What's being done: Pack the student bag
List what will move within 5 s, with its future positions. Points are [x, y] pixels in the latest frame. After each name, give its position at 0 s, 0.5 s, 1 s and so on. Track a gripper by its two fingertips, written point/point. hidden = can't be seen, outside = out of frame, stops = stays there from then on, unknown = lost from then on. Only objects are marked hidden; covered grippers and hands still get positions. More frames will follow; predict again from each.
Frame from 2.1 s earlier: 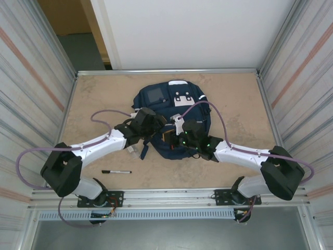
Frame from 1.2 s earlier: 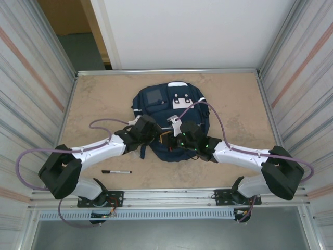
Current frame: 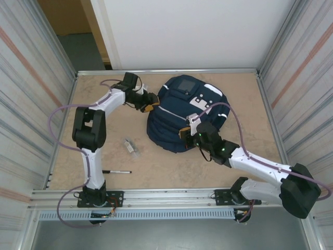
navy blue backpack: [185, 113] [184, 114] [182, 116] [180, 115] [177, 115] [177, 115] [177, 115] [178, 113] stops
robot's left gripper: [153, 108]/[159, 104] [151, 129]/[158, 122] [157, 127]/[162, 122] [148, 120]/[149, 120] [147, 120]/[147, 120] [145, 123]/[148, 120] [146, 124]/[152, 119] [152, 122]/[158, 118] [153, 117]/[160, 113] [153, 122]/[161, 118] [158, 119]/[159, 119]
robot's right gripper: [181, 130]/[181, 130] [173, 129]/[173, 129] [167, 131]/[167, 131] [178, 133]/[179, 133] [200, 125]/[200, 125] [205, 125]/[209, 125] [195, 122]/[206, 118] [195, 120]/[208, 116] [209, 110]/[227, 112] [208, 113]/[225, 117] [190, 131]/[205, 129]

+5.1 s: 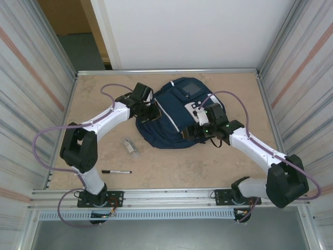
navy blue backpack: [180, 114] [181, 115] [181, 116] [183, 118] [185, 118] stops
robot's left gripper: [159, 117]/[159, 117] [161, 118]/[161, 118] [162, 119]/[162, 119] [162, 121]/[163, 121] [165, 121]/[166, 121] [160, 127]/[166, 126] [168, 145]/[175, 146] [167, 143]/[173, 144] [172, 144]/[172, 144] [172, 140]/[173, 140] [171, 140]/[171, 141]
robot's right gripper: [185, 132]/[199, 128] [181, 137]/[191, 131] [183, 137]/[185, 135] [175, 141]/[175, 141] [169, 145]/[173, 144] [174, 135]/[181, 129] [189, 124]/[198, 121] [191, 125]/[200, 121] [185, 130]/[192, 124] [176, 145]/[177, 133] [178, 134]/[178, 134]

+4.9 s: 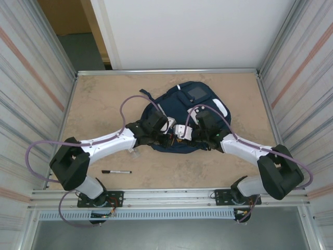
navy blue backpack: [186, 118] [186, 119] [188, 124] [188, 125] [189, 126] [190, 129] [189, 132] [192, 134] stops
robot's left gripper: [172, 141]/[172, 142] [157, 129]/[157, 129] [163, 137]/[163, 137] [168, 140]/[168, 140] [161, 136]/[161, 136] [168, 141]/[168, 141] [155, 134]/[155, 135] [168, 144]/[168, 144] [168, 138]/[168, 138] [141, 132]/[150, 133] [121, 147]/[132, 143]
robot's right gripper: [178, 137]/[178, 133] [179, 132]/[179, 132] [176, 141]/[177, 134] [176, 138]/[177, 134] [177, 147]/[181, 135] [177, 141]/[177, 140] [179, 149]/[180, 140] [173, 145]/[174, 143] [177, 144]/[177, 143] [175, 142]/[176, 138] [171, 136]/[184, 118]

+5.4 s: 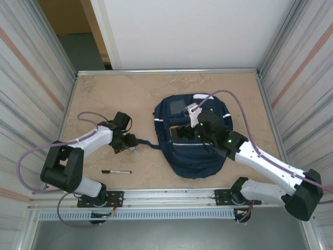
small clear plastic case: [132, 146] [135, 146] [136, 146] [137, 147] [133, 152] [135, 152] [140, 148] [150, 140] [156, 135] [159, 137] [168, 132]
robot's left gripper: [123, 150]/[134, 146] [126, 147]/[138, 144] [131, 146]/[142, 143] [133, 146]/[142, 145] [128, 155]/[139, 154] [130, 155]/[140, 153] [137, 153]/[145, 151] [151, 141]/[157, 138] [156, 144]/[162, 140] [158, 144]/[164, 140] [161, 140]/[168, 136]
robot's right gripper: [173, 127]/[189, 118] [162, 133]/[177, 124] [162, 135]/[178, 125] [162, 136]/[178, 126] [161, 137]/[177, 127] [161, 137]/[177, 127] [160, 136]/[176, 129] [156, 145]/[170, 142] [155, 148]/[164, 146] [157, 146]/[162, 146] [169, 139]/[172, 139]

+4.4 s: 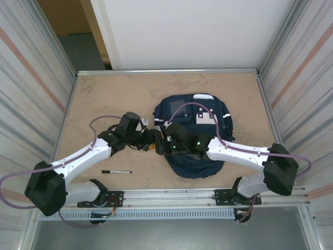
small clear plastic case: [159, 137] [160, 135] [200, 120] [213, 123] [217, 124] [216, 125] [216, 128] [207, 135] [202, 139] [205, 132] [200, 135]
robot's left gripper: [158, 144]/[164, 140] [160, 142]/[167, 138] [179, 141]/[188, 145] [189, 141]/[191, 153] [191, 145]/[191, 161] [190, 150]/[189, 155] [188, 139]/[188, 140] [186, 125]/[186, 125] [188, 127]/[188, 127] [195, 127]/[195, 127] [194, 125]/[194, 125]
robot's right gripper: [157, 146]/[162, 145] [163, 143]/[167, 142] [200, 129]/[203, 130] [218, 131]/[221, 132] [217, 132]/[220, 133] [216, 132]/[218, 133] [216, 135]/[218, 137] [202, 154]/[204, 155] [202, 141]/[203, 143] [201, 125]/[205, 133] [204, 133]/[209, 139]

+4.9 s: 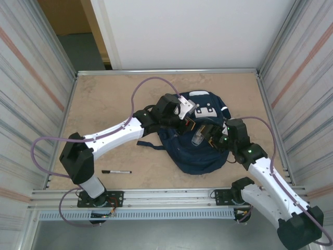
white marker with black cap: [117, 172] [117, 172] [117, 172] [117, 172] [117, 172] [117, 172] [119, 172] [124, 171] [129, 170] [129, 161] [125, 159]
robot's left gripper: [193, 124]/[194, 124] [194, 125]/[194, 125] [194, 125]/[195, 125] [190, 122]/[190, 122] [183, 124]/[187, 128] [123, 147]/[133, 144] [96, 165]/[105, 155] [92, 164]/[101, 151] [103, 157]/[110, 147] [118, 157]/[125, 148] [122, 156]/[124, 152]
robot's right gripper: [202, 131]/[208, 138] [198, 137]/[203, 141] [189, 128]/[193, 131] [196, 134]/[201, 136] [200, 143]/[206, 142] [174, 158]/[179, 153] [130, 171]/[133, 162] [125, 172]/[127, 167] [138, 172]/[139, 172] [137, 166]/[137, 165] [130, 163]/[131, 163]

